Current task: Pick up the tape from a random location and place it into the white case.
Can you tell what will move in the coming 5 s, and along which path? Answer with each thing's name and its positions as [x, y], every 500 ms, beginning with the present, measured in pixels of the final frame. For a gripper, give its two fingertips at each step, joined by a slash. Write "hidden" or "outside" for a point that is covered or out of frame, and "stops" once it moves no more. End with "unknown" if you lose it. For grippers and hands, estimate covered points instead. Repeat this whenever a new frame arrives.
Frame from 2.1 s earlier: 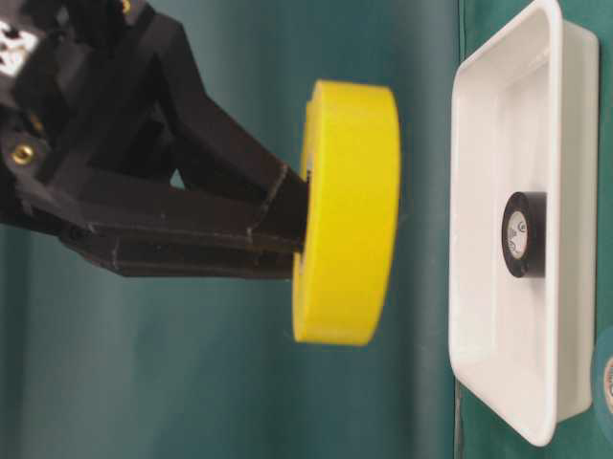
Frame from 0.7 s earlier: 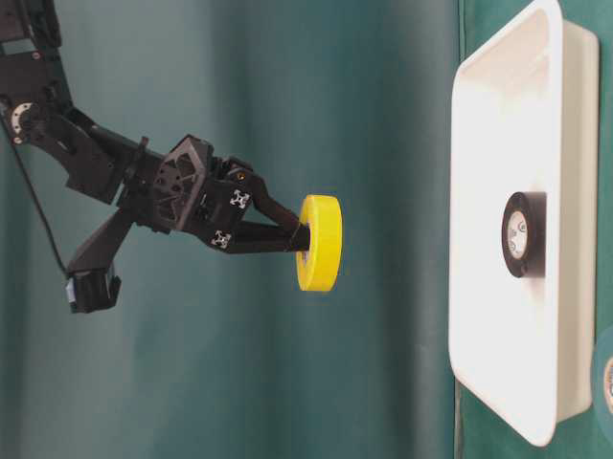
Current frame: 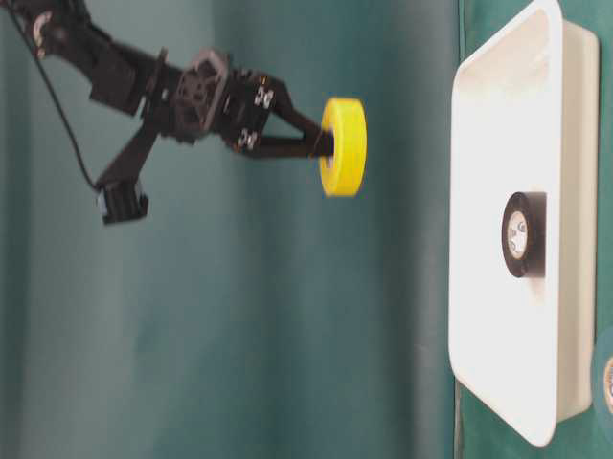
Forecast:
yellow tape roll: [343, 146] [339, 135] [350, 134] [407, 138] [475, 135] [518, 131] [529, 130] stops
right gripper: [346, 147]/[341, 148] [342, 136]/[337, 137] [353, 135]/[348, 136] [411, 139]/[406, 140] [479, 136]/[474, 137] [516, 134]/[511, 135] [509, 136]/[505, 137] [455, 137]/[451, 138] [335, 136]/[332, 137] [330, 147]/[324, 149] [346, 183]/[321, 188]

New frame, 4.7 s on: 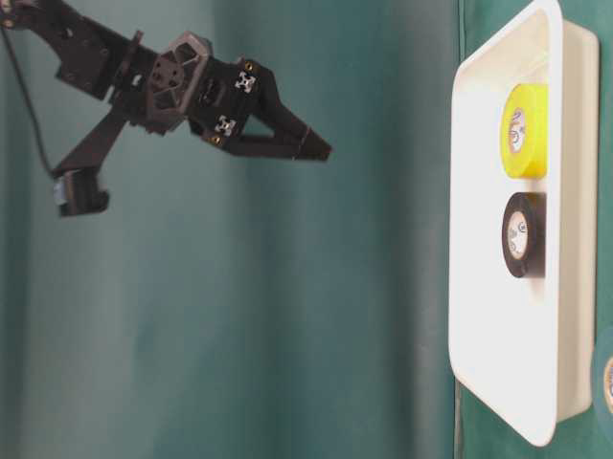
right gripper: [330, 153]/[324, 155] [354, 199]/[320, 207] [317, 111]/[291, 134] [294, 56]/[273, 88] outside outside outside outside outside outside outside

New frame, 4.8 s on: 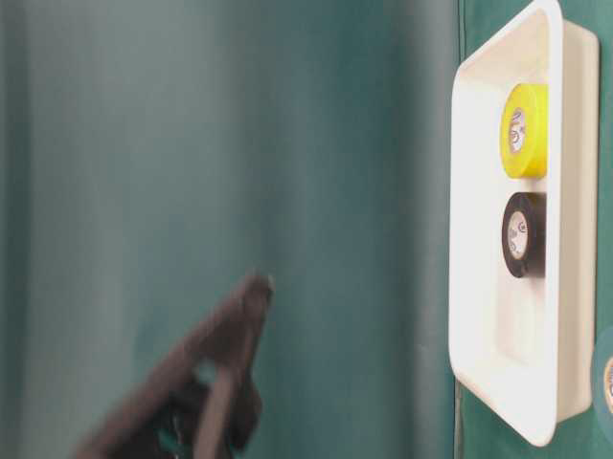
left gripper: [259, 277]/[268, 284] [278, 151]/[288, 155] [298, 25]/[307, 25] [328, 0]/[338, 2] [334, 0]/[343, 1] [362, 0]/[363, 2] [485, 0]/[475, 14] [611, 0]/[611, 43] [611, 14]/[611, 52] [611, 21]/[611, 48] [611, 28]/[611, 39]

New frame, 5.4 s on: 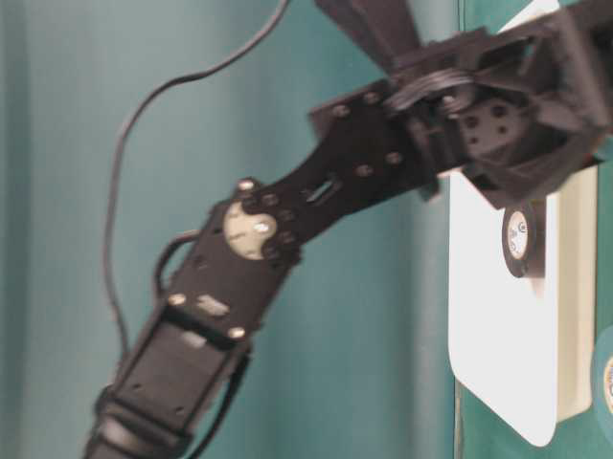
white tape roll: hidden hidden [278, 52] [267, 68] [256, 83] [249, 176] [246, 379] [261, 373] [271, 354] [271, 340] [269, 337]
left gripper: [611, 24]/[611, 36] [451, 18]/[449, 30] [290, 12]/[285, 23] [280, 32]/[275, 44] [270, 53]/[265, 64] [260, 160]/[260, 166] [253, 392]/[263, 382] [269, 372]/[272, 371] [280, 340]/[278, 344] [279, 319]/[276, 325] [277, 315]/[274, 321]

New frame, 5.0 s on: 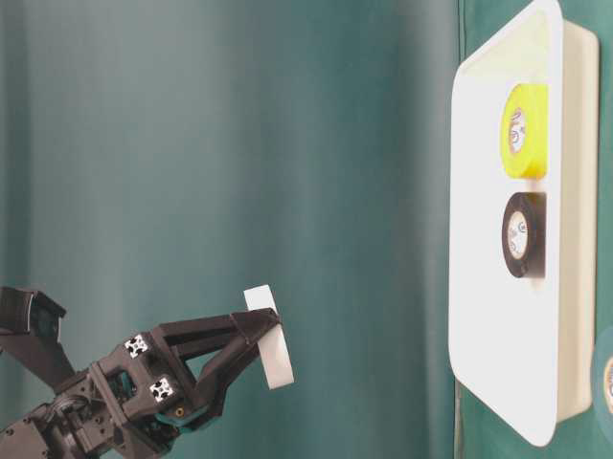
white tape roll: [269, 337] [274, 338] [321, 338] [395, 336] [469, 335] [503, 333] [511, 330] [519, 327] stops
left gripper: [277, 315]/[274, 321] [282, 316]/[279, 323] [332, 315]/[327, 321] [411, 313]/[403, 318] [489, 311]/[478, 315] [497, 309]/[484, 316] [460, 307]/[446, 321] [422, 306]/[408, 325] [382, 308]/[369, 329] [370, 293]/[356, 300] [384, 299]/[362, 293]

